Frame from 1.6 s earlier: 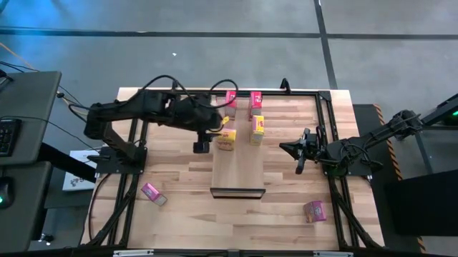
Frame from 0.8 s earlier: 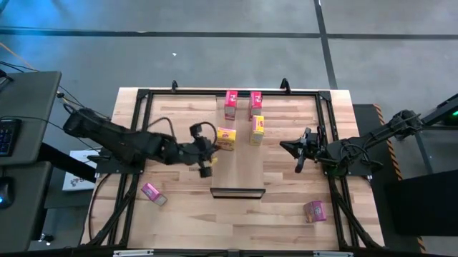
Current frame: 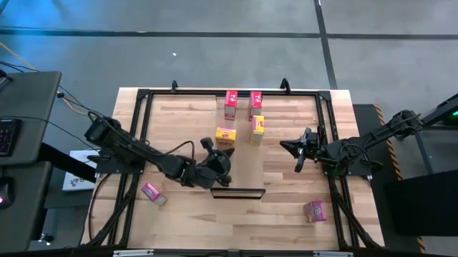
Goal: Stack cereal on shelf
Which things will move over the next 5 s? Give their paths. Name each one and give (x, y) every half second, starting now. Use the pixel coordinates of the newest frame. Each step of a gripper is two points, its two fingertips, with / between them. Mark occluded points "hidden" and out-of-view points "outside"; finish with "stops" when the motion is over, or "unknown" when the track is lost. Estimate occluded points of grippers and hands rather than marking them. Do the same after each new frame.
robot's left gripper: (234, 148)/(234, 148) (236, 138)/(236, 138) (243, 153)/(243, 153) (207, 125)/(207, 125) (215, 121)/(215, 121) (219, 131)/(219, 131) (220, 141)/(220, 141) (219, 154)/(219, 154) (226, 157)/(226, 157) (229, 150)/(229, 150) (235, 144)/(235, 144)

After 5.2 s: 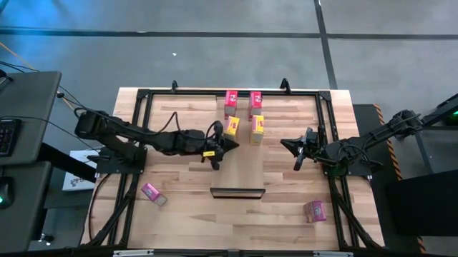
purple cereal box: (315, 211) (315, 211) (315, 211) (315, 211) (315, 211) (315, 211) (315, 211) (315, 211) (314, 211) (309, 211) (286, 196)
robot's left gripper: (238, 145)/(238, 145) (209, 169)/(209, 169) (189, 170)/(189, 170) stops
robot's right gripper: (281, 141)/(281, 141) (281, 142)/(281, 142) (282, 137)/(282, 137) (269, 157)/(269, 150) (304, 186)/(317, 179) (310, 210)/(325, 204) (312, 210)/(327, 206) (307, 214)/(321, 209) (309, 212)/(321, 209) (313, 212)/(319, 210) (288, 198)/(291, 193)

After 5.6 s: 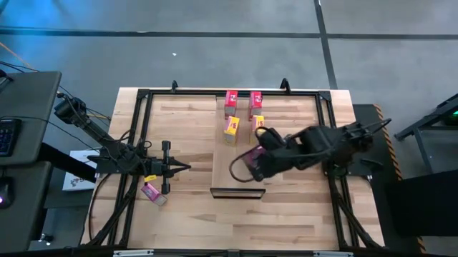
robot's right gripper: (256, 160)/(261, 155) (258, 158)/(263, 154) (257, 156)/(263, 152) (254, 156)/(261, 153) (251, 157)/(258, 155) (256, 154)/(262, 152) (256, 154)/(263, 152) (254, 155)/(267, 150) (251, 160)/(264, 154) (253, 168)/(266, 161) (251, 172)/(263, 165)

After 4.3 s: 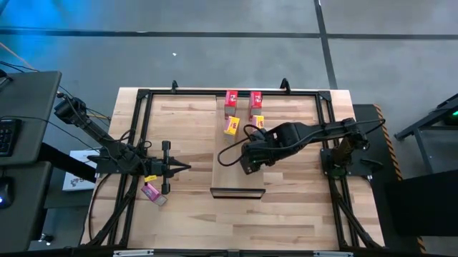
robot's left gripper: (191, 167)/(191, 167) (191, 167)/(191, 167) (191, 167)/(191, 167) (191, 168)/(191, 168) (191, 167)/(191, 167) (190, 160)/(190, 160) (199, 159)/(199, 159) (200, 151)/(200, 155) stops
robot's right gripper: (252, 164)/(265, 158) (252, 171)/(264, 164) (261, 180)/(273, 171) (291, 187)/(302, 177) (283, 170)/(288, 159) (285, 159)/(286, 147) (285, 150)/(287, 137) (285, 146)/(288, 134) (284, 145)/(286, 138) (285, 150)/(285, 150) (293, 154)/(293, 154)

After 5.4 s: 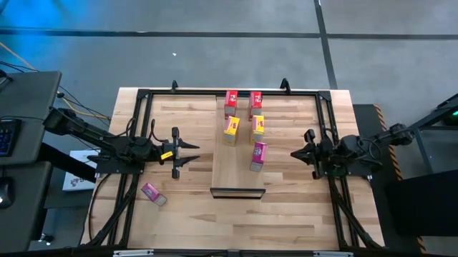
purple cereal box: (154, 194) (154, 194) (154, 194) (154, 194) (154, 194) (154, 194) (154, 194) (154, 194) (153, 194) (153, 193) (181, 181)
robot's left gripper: (200, 149)/(200, 156) (200, 149)/(200, 156) (200, 149)/(200, 157) (201, 142)/(202, 158) (188, 178)/(184, 195) (164, 193)/(157, 210) (158, 189)/(150, 205) (157, 184)/(148, 197) (158, 184)/(149, 197) (157, 188)/(151, 196) (181, 181)/(178, 189)

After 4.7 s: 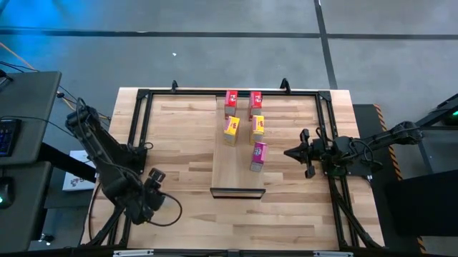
purple cereal box: (152, 193) (200, 173) (223, 170) (224, 168) (226, 164) (226, 163) (225, 161) (226, 158) (228, 156) stops
robot's left gripper: (159, 191)/(155, 198) (195, 165)/(193, 174) (219, 161)/(215, 168) (220, 161)/(216, 167) (222, 157)/(218, 164) (222, 156)/(218, 164) (226, 154)/(220, 166) (228, 150)/(221, 160) (227, 149)/(221, 160) (230, 148)/(224, 159) (229, 146)/(224, 158)

